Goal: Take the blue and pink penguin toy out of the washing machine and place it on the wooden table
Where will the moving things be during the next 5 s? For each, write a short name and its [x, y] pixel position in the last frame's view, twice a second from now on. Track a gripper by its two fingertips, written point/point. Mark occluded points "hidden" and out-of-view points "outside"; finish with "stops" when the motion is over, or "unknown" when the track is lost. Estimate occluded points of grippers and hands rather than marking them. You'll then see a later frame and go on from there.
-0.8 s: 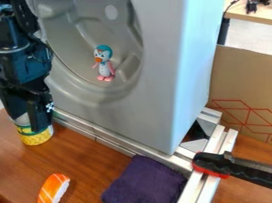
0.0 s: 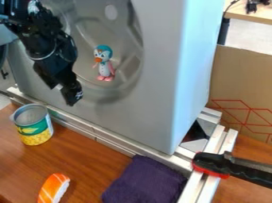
blue and pink penguin toy: [104, 63] [104, 63] [104, 63] [104, 63] [105, 64] [99, 71] [76, 93] [57, 119] [53, 139] [48, 150] [43, 153]
black robot gripper: [51, 87]/[73, 104] [65, 75]/[88, 88] [79, 64]/[102, 73] [89, 61]/[112, 68] [95, 60]/[113, 65] [86, 69]/[103, 73] [59, 92]/[79, 97] [37, 118]/[58, 123] [35, 138]/[54, 143] [30, 149]/[48, 155] [25, 153]/[43, 158]

